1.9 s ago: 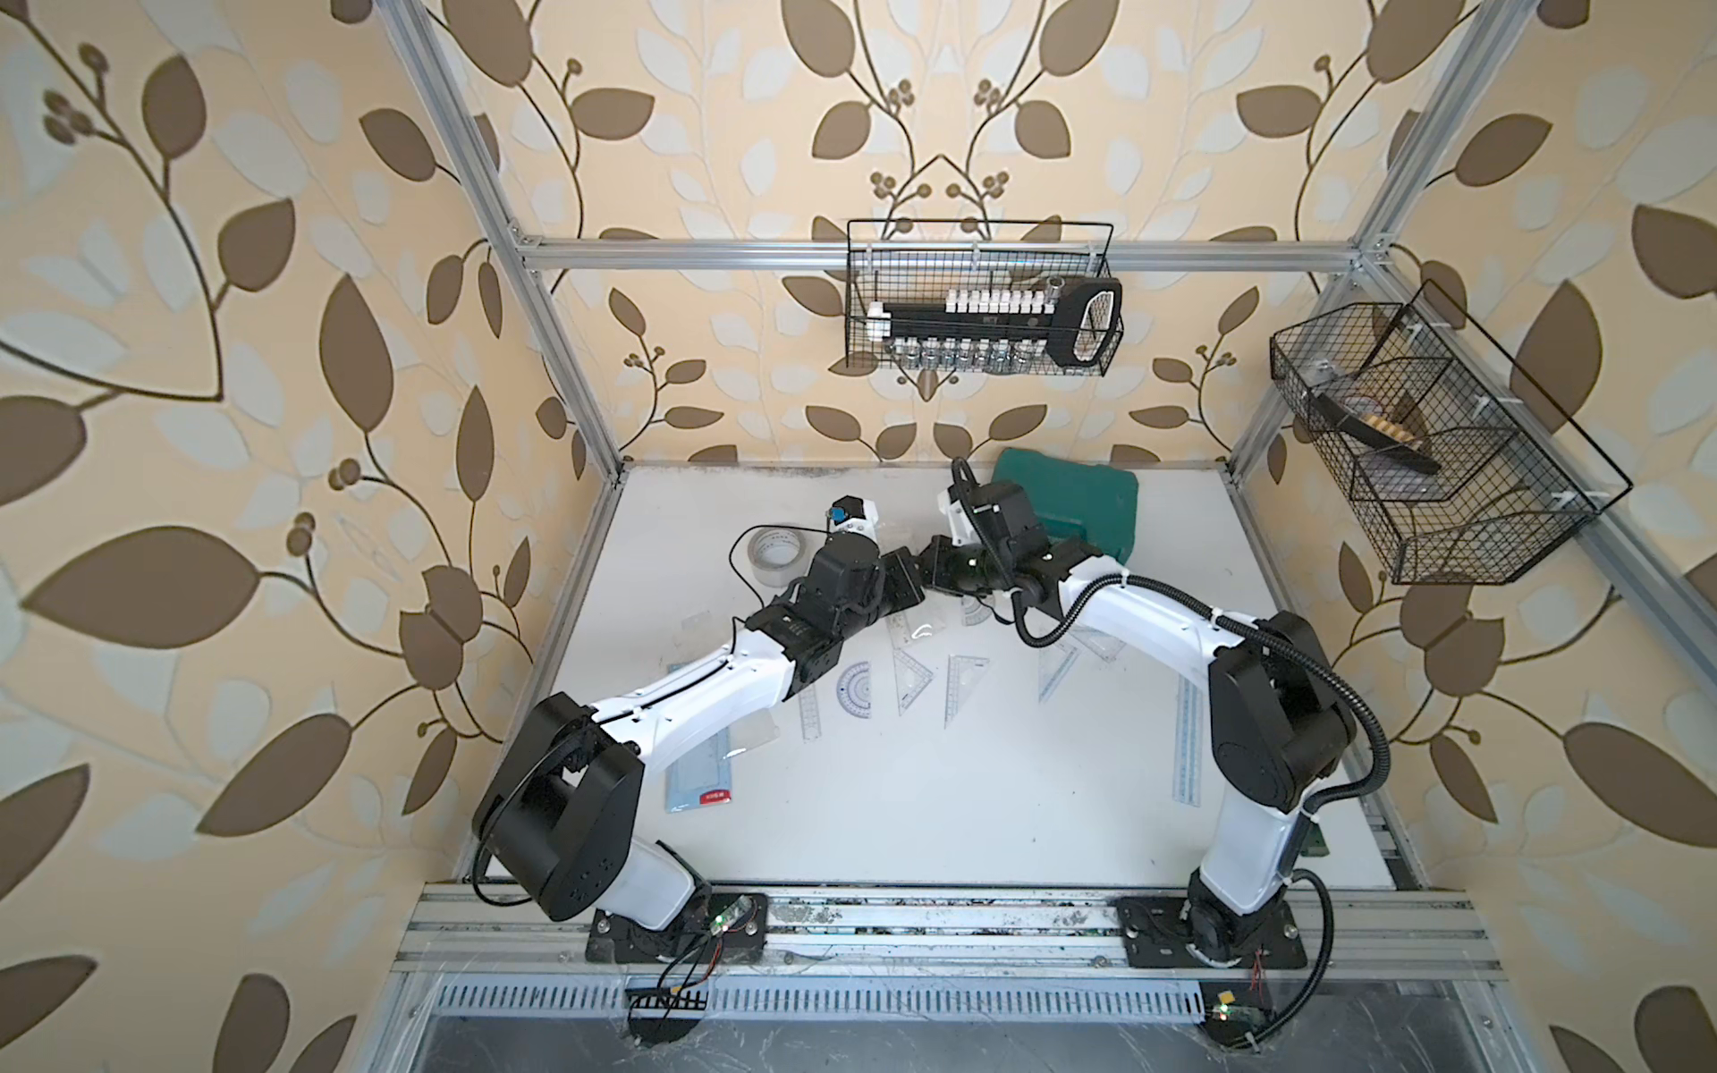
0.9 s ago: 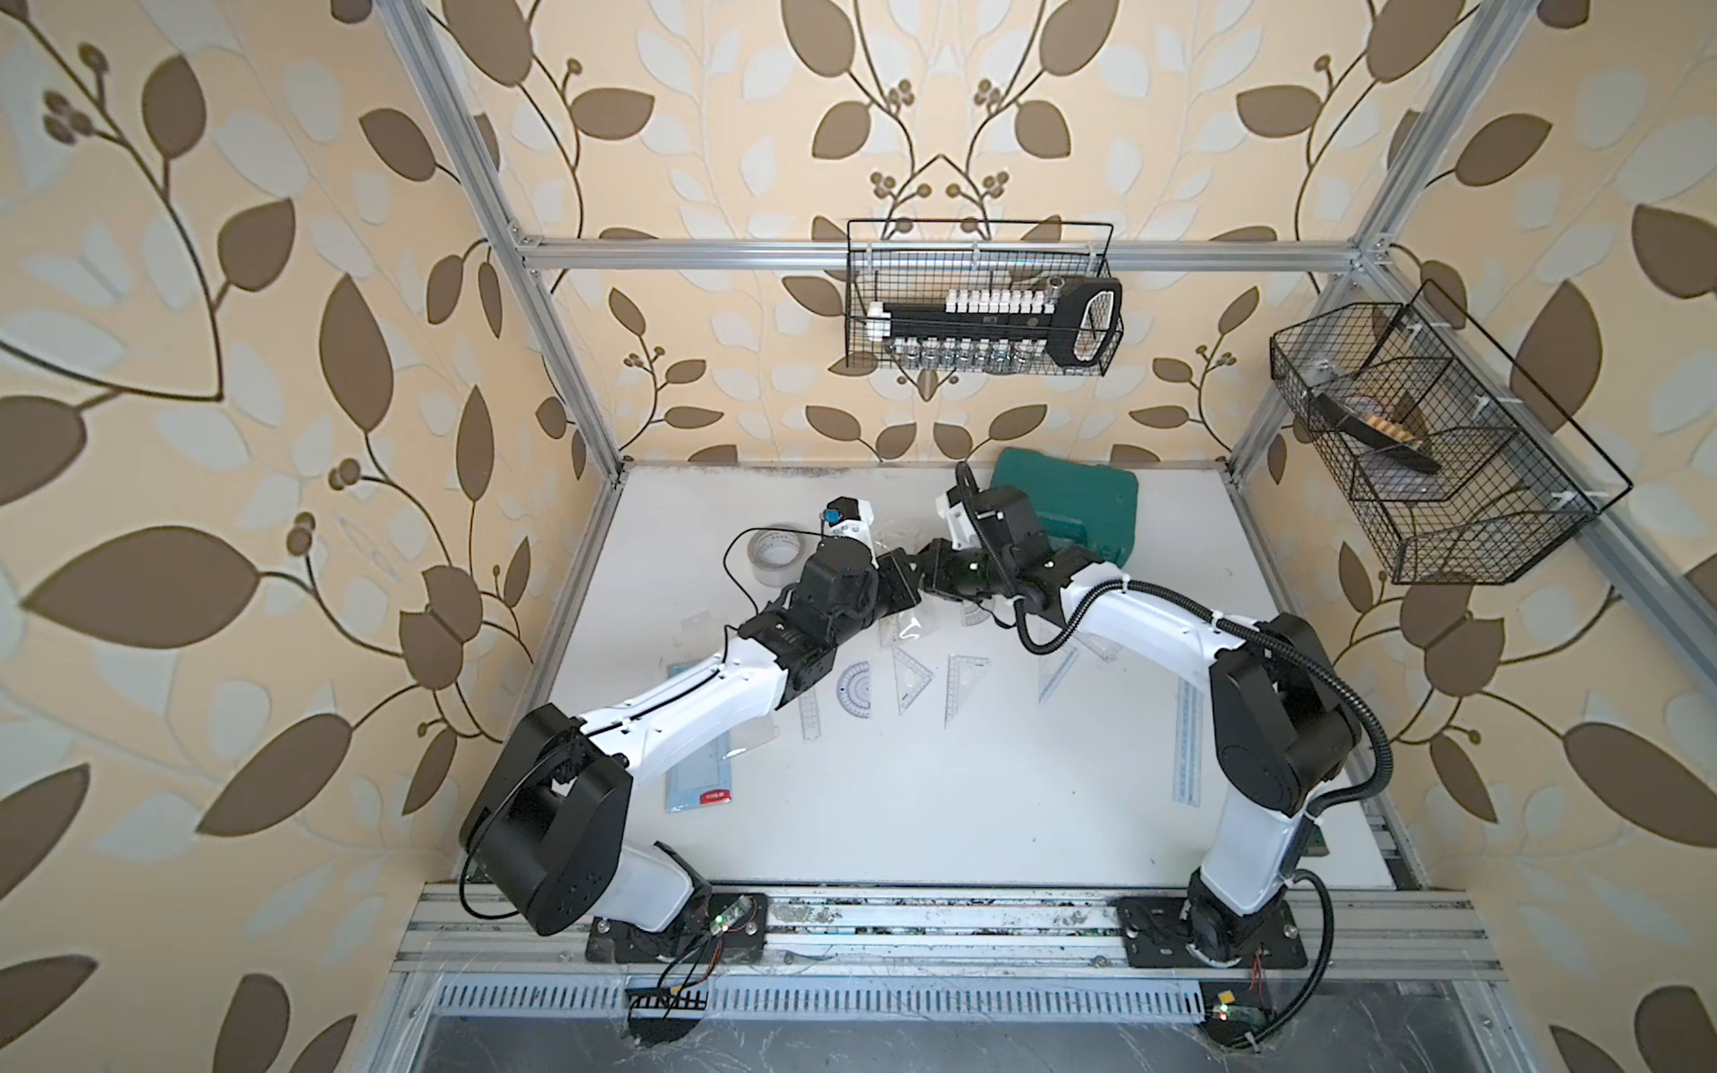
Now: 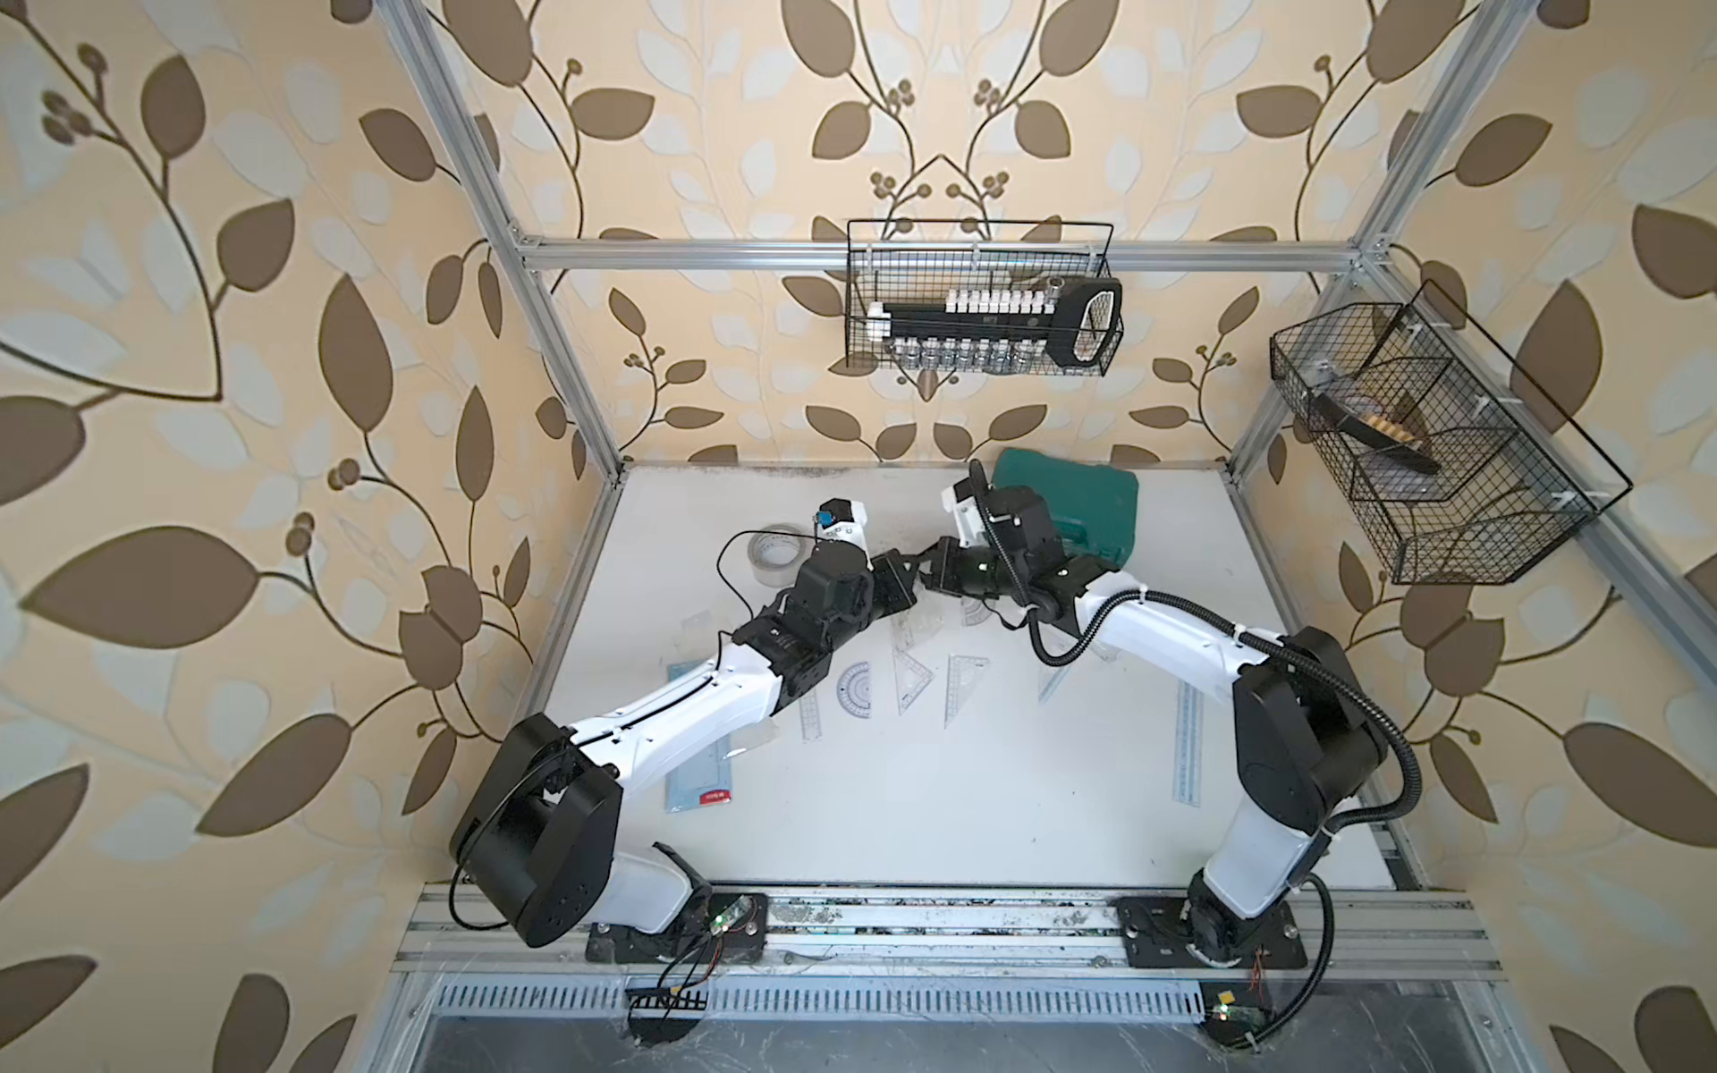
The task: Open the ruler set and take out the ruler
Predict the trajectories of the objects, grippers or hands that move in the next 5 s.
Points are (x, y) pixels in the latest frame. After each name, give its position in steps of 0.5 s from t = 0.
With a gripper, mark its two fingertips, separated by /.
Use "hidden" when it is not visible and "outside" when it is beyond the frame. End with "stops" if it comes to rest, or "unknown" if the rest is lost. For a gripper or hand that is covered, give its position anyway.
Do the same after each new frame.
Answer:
clear plastic pouch: (901, 590) (884, 583) (866, 577) (853, 578) (850, 586) (857, 594) (865, 602) (870, 602) (875, 601) stops
wide clear set square: (901, 593) (885, 588) (868, 584) (856, 586) (853, 593) (860, 598) (868, 605) (874, 605) (880, 603) stops
clear straight ruler: (896, 587) (880, 582) (865, 576) (853, 578) (850, 586) (857, 594) (865, 600) (870, 600) stops
robot's left gripper: (915, 562)/(917, 561) (912, 562)/(915, 561) (862, 565)/(864, 563) (840, 563)/(842, 562) (842, 569)/(845, 568) (852, 577)/(854, 576) (861, 583)/(864, 582) (872, 577)/(875, 576) (884, 577)/(886, 576) stops
robot's right gripper: (906, 566)/(906, 566) (954, 544)/(954, 544) (972, 531)/(973, 531) (930, 580)/(931, 580) (932, 564)/(939, 567) (896, 567)/(898, 566) (877, 594)/(885, 593) (884, 592)/(898, 588) (886, 601)/(901, 595) (878, 611)/(887, 609) (883, 588)/(888, 588)

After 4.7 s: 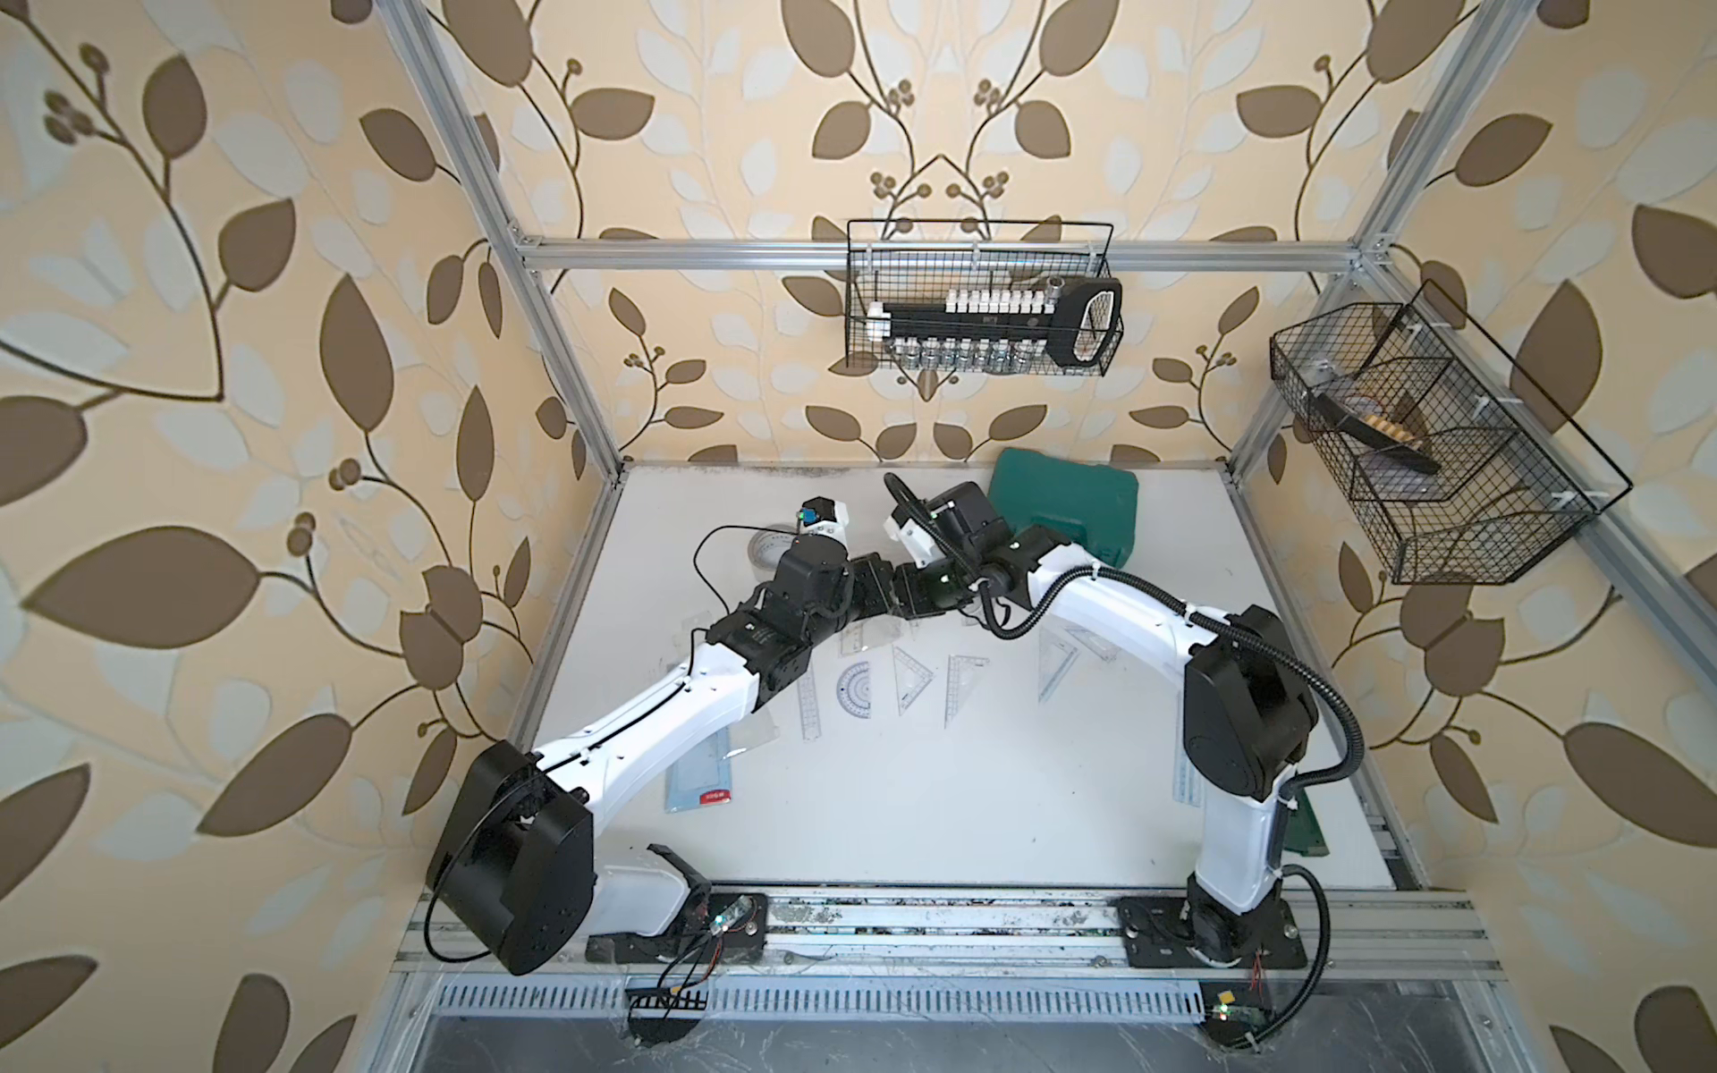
clear plastic pouch: (877, 598) (888, 596) (891, 596) (897, 593) (901, 595) (896, 596) (836, 579) (813, 596) (817, 598) (832, 598) (839, 598)
wide clear set square: (883, 601) (893, 596) (899, 596) (907, 598) (913, 596) (954, 550) (938, 543) (858, 604) stops
clear straight ruler: (877, 596) (885, 596) (888, 596) (892, 593) (895, 595) (892, 596) (836, 579) (813, 596) (817, 598) (832, 598) (839, 598)
robot's left gripper: (889, 569)/(891, 568) (892, 570)/(895, 570) (895, 568)/(898, 567) (896, 569)/(899, 569) (896, 571)/(898, 570) (891, 574)/(893, 573) (820, 567)/(823, 566) (800, 587)/(802, 586) (800, 590)/(803, 589) (820, 593)/(823, 592) (831, 585)/(833, 584)
robot's right gripper: (878, 606)/(885, 605) (882, 579)/(887, 579) (889, 587)/(894, 588) (909, 586)/(909, 586) (916, 581)/(917, 581) (952, 535)/(952, 535) (937, 534)/(937, 534) (869, 586)/(871, 587) (874, 584)/(884, 586) (890, 537)/(891, 536) (846, 600)/(846, 600)

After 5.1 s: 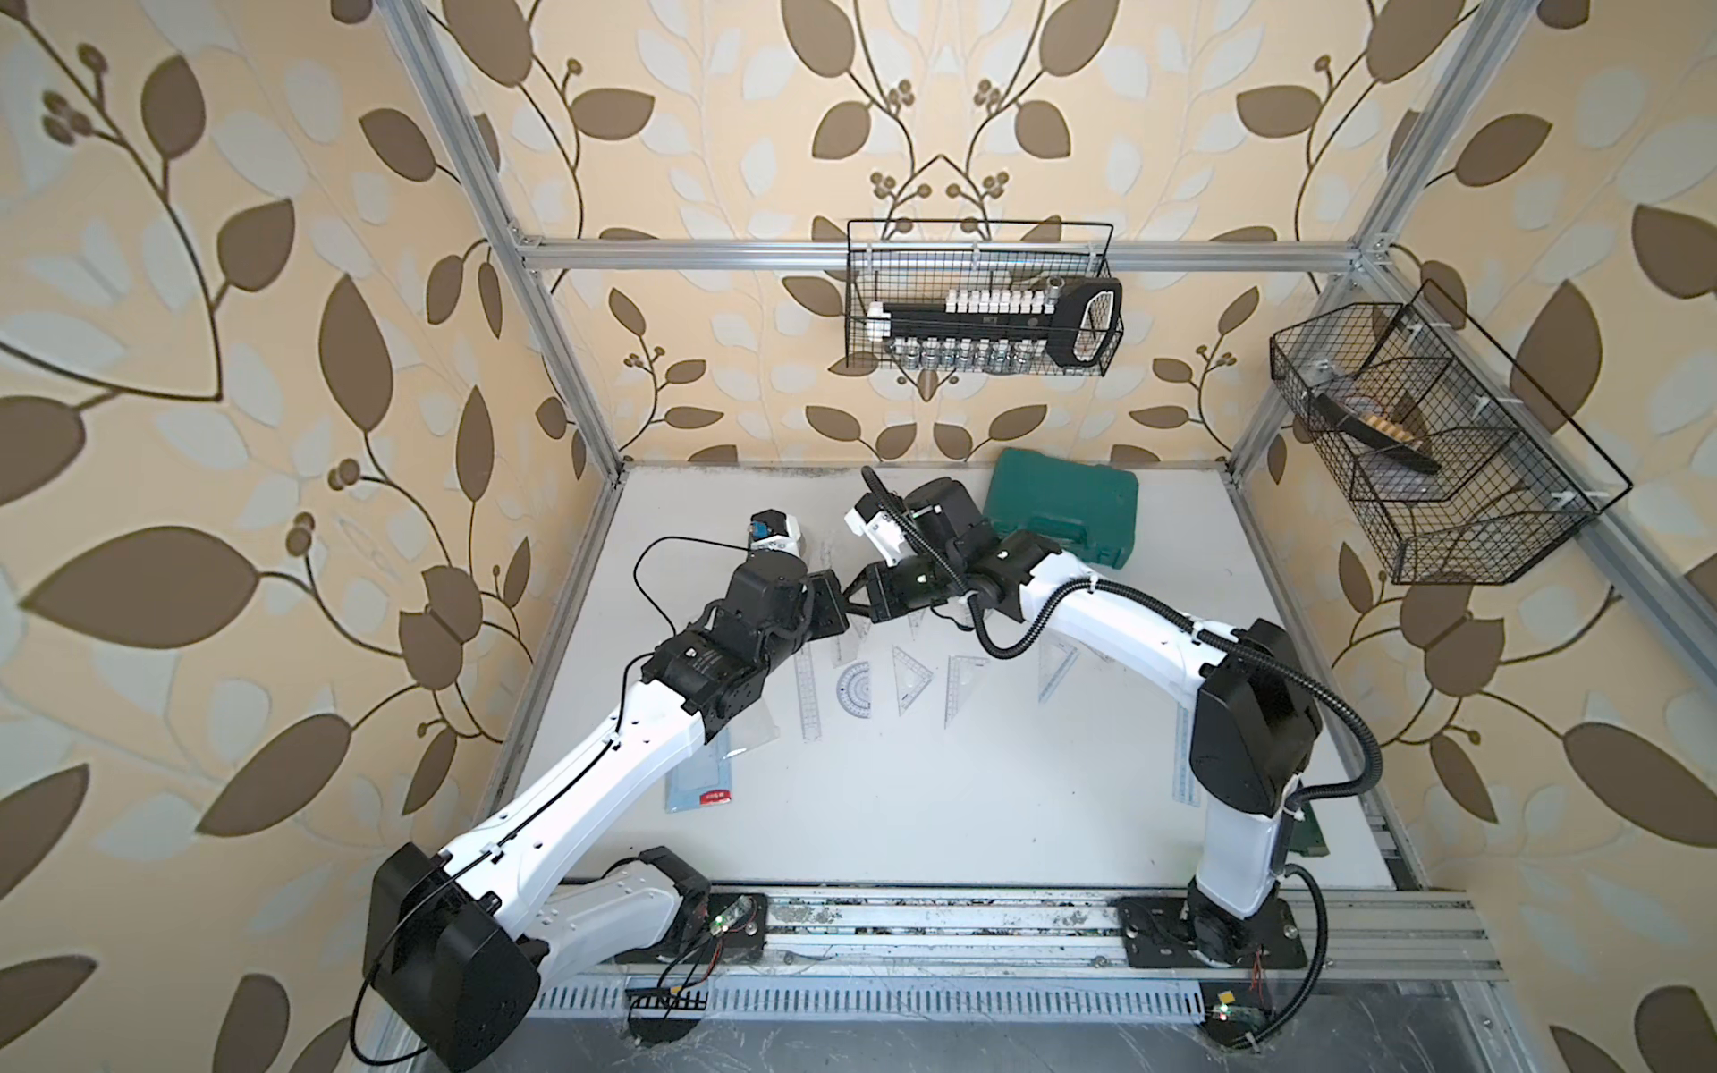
clear plastic pouch: (840, 598) (840, 599) (845, 601) (861, 599) (862, 597) (828, 619) (794, 642) (779, 658) (769, 656) (742, 661) (725, 663)
clear straight ruler: (840, 598) (840, 595) (845, 592) (862, 586) (882, 554) (898, 492) (895, 522) (883, 530) stops
robot's left gripper: (835, 585)/(837, 584) (844, 581)/(846, 580) (846, 584)/(849, 584) (857, 579)/(859, 579) (863, 572)/(866, 571) (796, 582)/(799, 581) (723, 615)/(726, 615) (714, 639)/(751, 653) (697, 618)/(766, 632) (655, 629)/(723, 646) (627, 639)/(698, 652)
robot's right gripper: (838, 604)/(839, 604) (827, 600)/(840, 598) (830, 590)/(831, 590) (857, 593)/(857, 593) (886, 540)/(887, 540) (911, 480)/(911, 480) (902, 531)/(903, 531) (883, 524)/(883, 524) (894, 517)/(894, 517) (894, 505)/(902, 513) (906, 533)/(918, 543)

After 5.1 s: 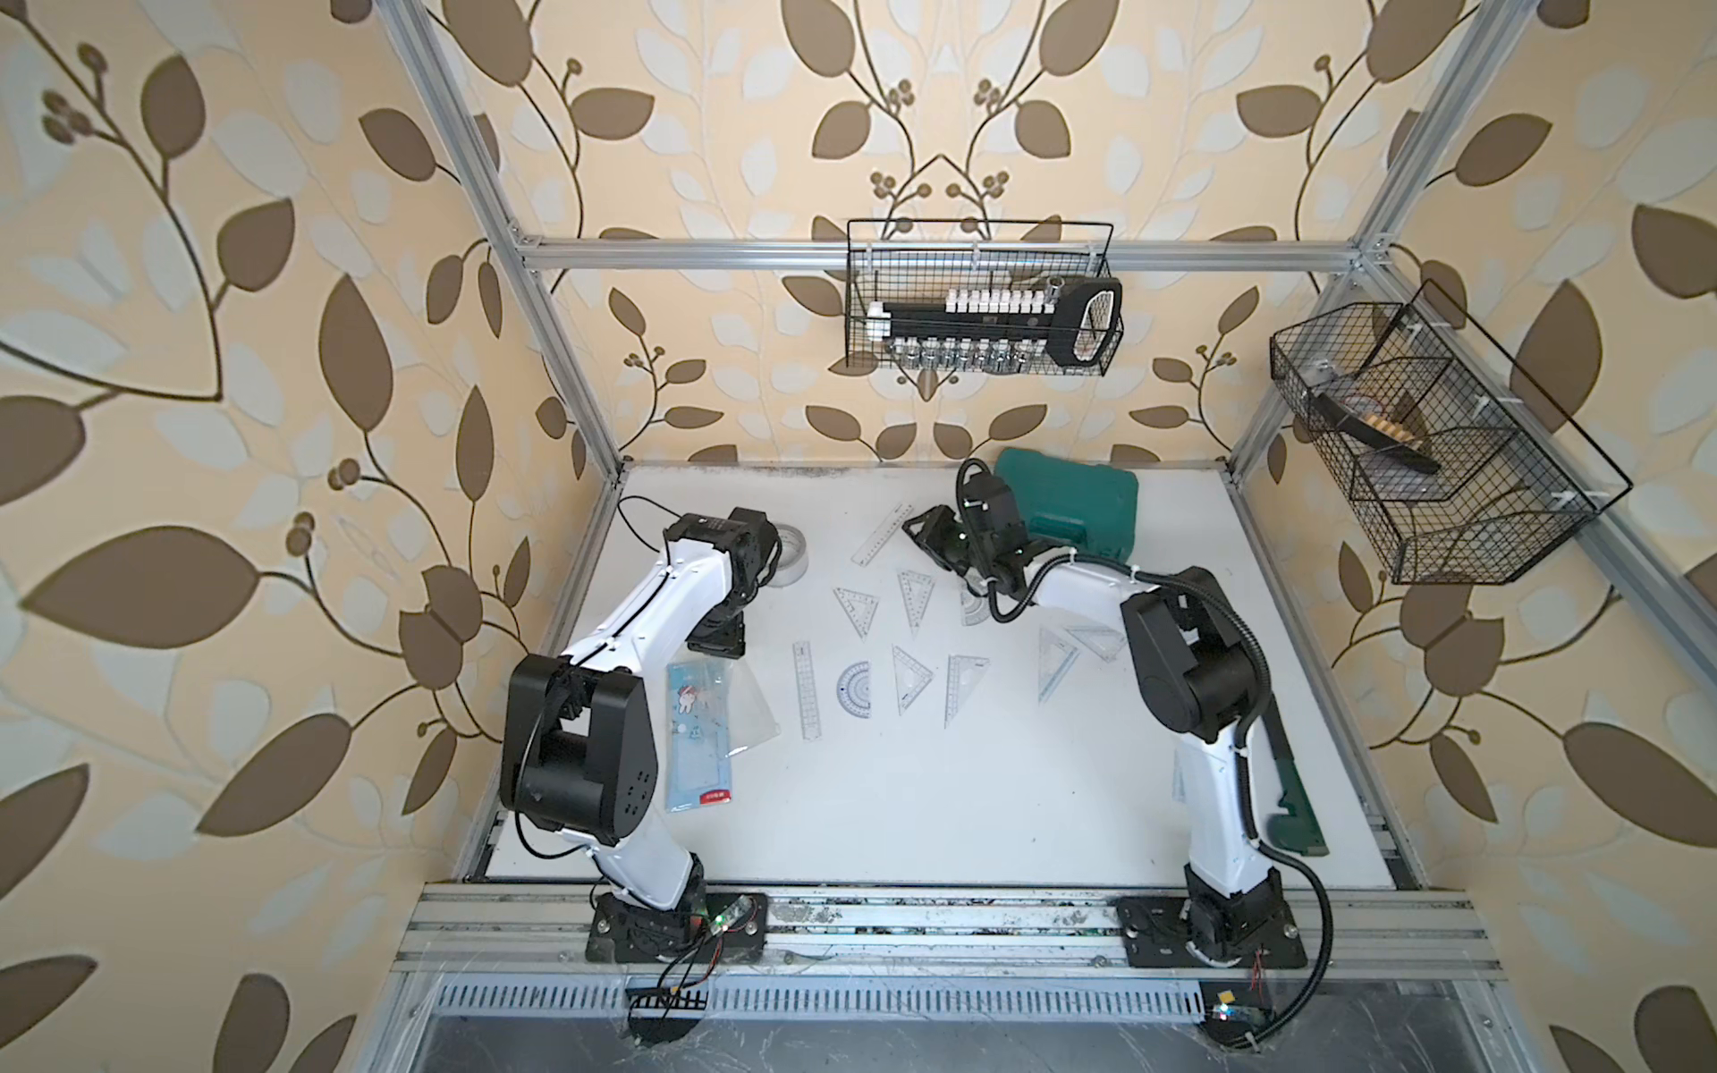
clear plastic pouch: (722, 663) (762, 663) (759, 646) (754, 652) (759, 660) stops
robot's left gripper: (634, 640)/(705, 652) (687, 661)/(760, 655) (685, 654)/(744, 617) (705, 634)/(738, 592) (699, 618)/(717, 575) (671, 612)/(704, 569) (661, 667)/(701, 618) (692, 666)/(742, 625) (673, 671)/(730, 637) (677, 655)/(738, 640) (693, 640)/(752, 632)
robot's right gripper: (907, 525)/(919, 536) (906, 531)/(922, 541) (869, 569)/(887, 574) (761, 620)/(780, 617) (761, 629)/(780, 626) (799, 632)/(821, 627) (846, 639)/(865, 635) (835, 656)/(848, 654) (913, 636)/(953, 624) (1109, 594)/(1180, 602) (1118, 621)/(1184, 626)

